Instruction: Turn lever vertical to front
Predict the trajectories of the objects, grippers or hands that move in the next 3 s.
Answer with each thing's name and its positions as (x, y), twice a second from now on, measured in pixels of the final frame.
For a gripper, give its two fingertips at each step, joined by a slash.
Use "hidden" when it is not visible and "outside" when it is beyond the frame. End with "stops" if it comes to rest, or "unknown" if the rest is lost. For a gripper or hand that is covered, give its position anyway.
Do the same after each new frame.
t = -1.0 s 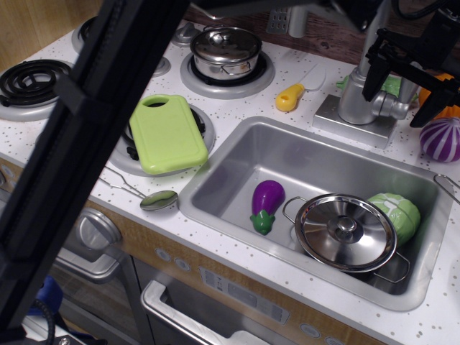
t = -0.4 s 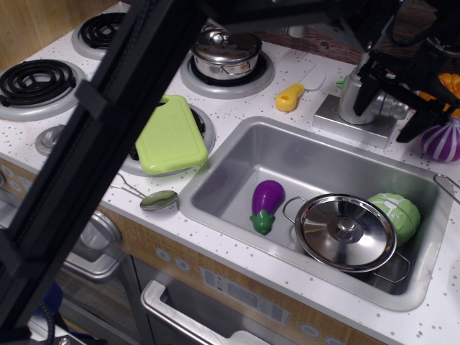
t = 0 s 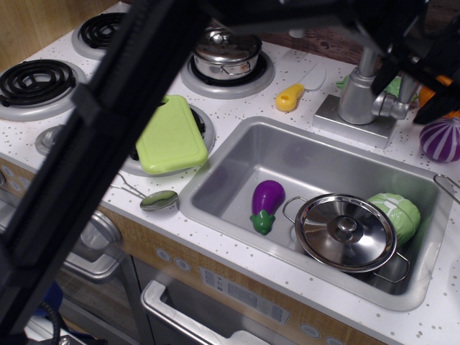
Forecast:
gray faucet lever: (406, 91) (406, 91) (406, 91) (406, 91) (406, 93) (400, 108) (390, 127)
black gripper: (375, 93)/(416, 123) (378, 74)/(419, 105) (382, 58)/(423, 86) (396, 56)/(425, 77) (405, 66)/(425, 78) (390, 108)/(411, 118) (392, 142)/(403, 145)

